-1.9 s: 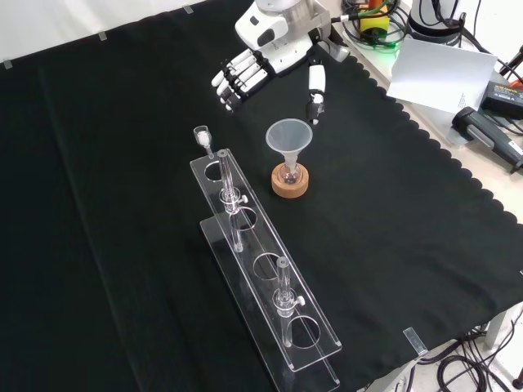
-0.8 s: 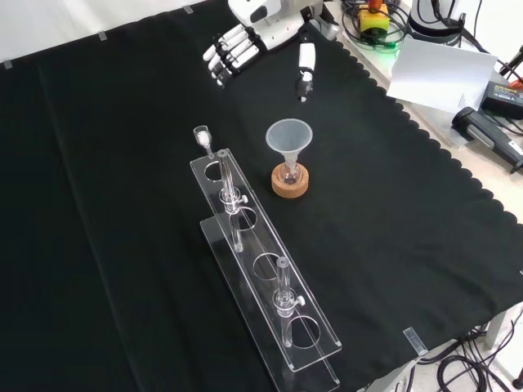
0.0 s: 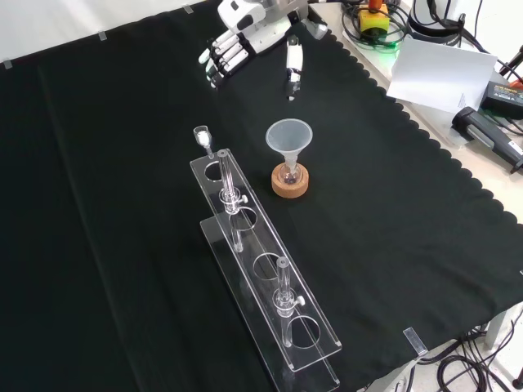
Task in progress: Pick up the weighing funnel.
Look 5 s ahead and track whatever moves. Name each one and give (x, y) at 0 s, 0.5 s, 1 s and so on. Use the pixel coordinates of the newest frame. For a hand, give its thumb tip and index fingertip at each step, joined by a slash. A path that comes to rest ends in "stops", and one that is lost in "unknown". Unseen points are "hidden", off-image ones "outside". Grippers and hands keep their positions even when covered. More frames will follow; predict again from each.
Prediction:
white five-fingered robot hand: (290, 100)/(215, 88) (279, 103)/(206, 91) (270, 105)/(197, 95) (257, 107)/(185, 96) (245, 109)/(173, 97) (240, 109)/(170, 97) (240, 109)/(172, 96) (239, 116)/(172, 104) (237, 123)/(173, 113) (234, 130)/(173, 121) (230, 133)/(174, 127)

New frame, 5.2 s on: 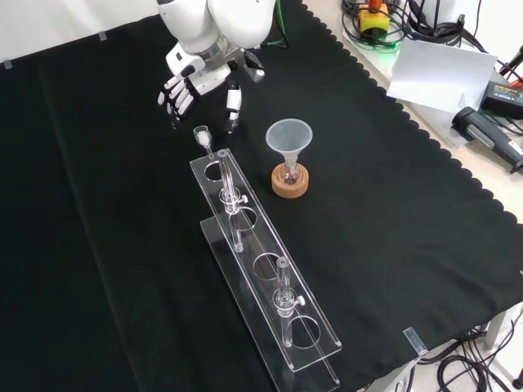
white five-fingered robot hand: (229, 134)/(175, 129) (226, 136)/(177, 132) (226, 138)/(178, 136) (221, 137)/(179, 136) (219, 140)/(181, 139) (217, 140)/(186, 140) (215, 140)/(188, 140) (214, 140)/(189, 140) (212, 140)/(190, 139) (212, 140)/(191, 136) (212, 139)/(191, 135)

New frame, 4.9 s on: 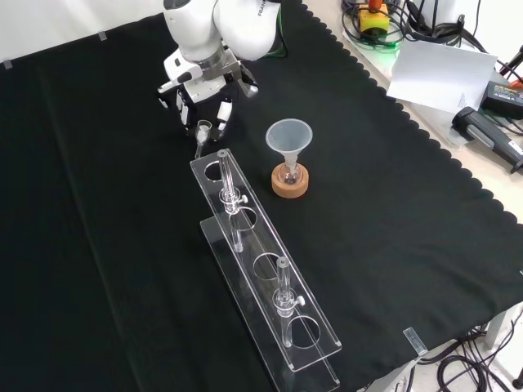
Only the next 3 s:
small glass weighing funnel with white powder: (203, 135) (203, 135) (202, 132) (200, 126) (200, 113) (203, 99) (206, 94)
white five-fingered robot hand: (212, 139)/(191, 135) (212, 139)/(191, 135) (211, 136)/(191, 132) (211, 129)/(189, 124) (211, 117)/(188, 110) (215, 104)/(190, 96) (218, 99)/(192, 90)

